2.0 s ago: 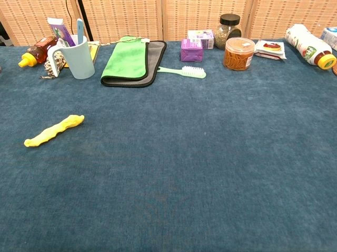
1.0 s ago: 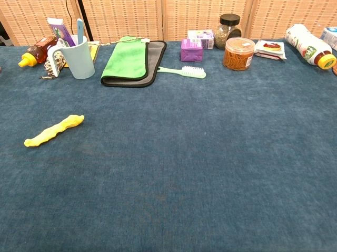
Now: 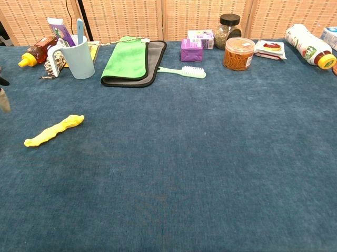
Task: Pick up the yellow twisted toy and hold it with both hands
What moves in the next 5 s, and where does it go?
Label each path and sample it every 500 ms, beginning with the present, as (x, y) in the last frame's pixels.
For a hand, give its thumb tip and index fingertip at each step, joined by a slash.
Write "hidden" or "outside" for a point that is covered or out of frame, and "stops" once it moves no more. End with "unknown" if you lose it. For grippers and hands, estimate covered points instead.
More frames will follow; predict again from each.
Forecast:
yellow twisted toy: (54, 131) (54, 131) (54, 131) (55, 130) (56, 127) (58, 127) (65, 126) (65, 128) (65, 128) (64, 128) (63, 124)
left robot hand: (0, 139)/(8, 111) (23, 138)/(34, 105) (35, 145)/(47, 107) (35, 145)/(45, 108) (32, 136)/(40, 104) (37, 139)/(45, 114) (48, 139)/(56, 115) (56, 141)/(62, 117) (55, 143)/(61, 124) (51, 140)/(60, 126) (49, 131)/(59, 122)

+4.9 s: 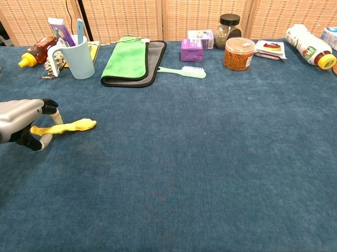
yellow twisted toy: (64, 127) (58, 110) (61, 93) (87, 73) (111, 56) (138, 46) (166, 45) (175, 48) (176, 52) (173, 54) (171, 58)
left robot hand: (50, 135)/(60, 125) (44, 115)/(55, 108) (44, 96)/(58, 89) (73, 70)/(87, 69) (100, 47)/(112, 50) (127, 33)/(138, 37) (157, 29)/(166, 35) (167, 31)/(175, 39) (167, 34)/(176, 41) (165, 37)/(174, 44) (164, 41)/(173, 46)
right robot hand: outside outside outside outside (310, 80)/(297, 62) (257, 90)/(242, 80) (221, 90)/(209, 85) (194, 89)/(185, 86) (185, 89)/(179, 87) (181, 90)/(177, 88) (178, 93)/(174, 92)

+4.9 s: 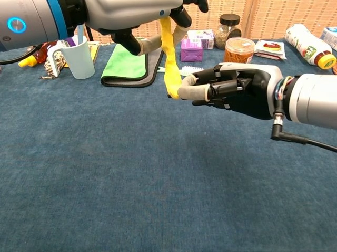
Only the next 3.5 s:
yellow twisted toy: (170, 57) (174, 61) (176, 63) (174, 63) (173, 63) (171, 64) (171, 61) (173, 55)
left robot hand: (163, 40)/(172, 45) (168, 44)/(176, 49) (170, 45)/(178, 51) (168, 46)/(176, 51) (166, 45)/(174, 51) (163, 44)/(172, 50) (161, 37)/(169, 43) (159, 24)/(165, 30)
right robot hand: (179, 93)/(175, 91) (176, 95)/(173, 94) (175, 97)/(171, 98) (175, 96)/(171, 100) (176, 96)/(171, 102) (178, 98)/(173, 104) (181, 99)/(175, 106) (193, 97)/(186, 107)

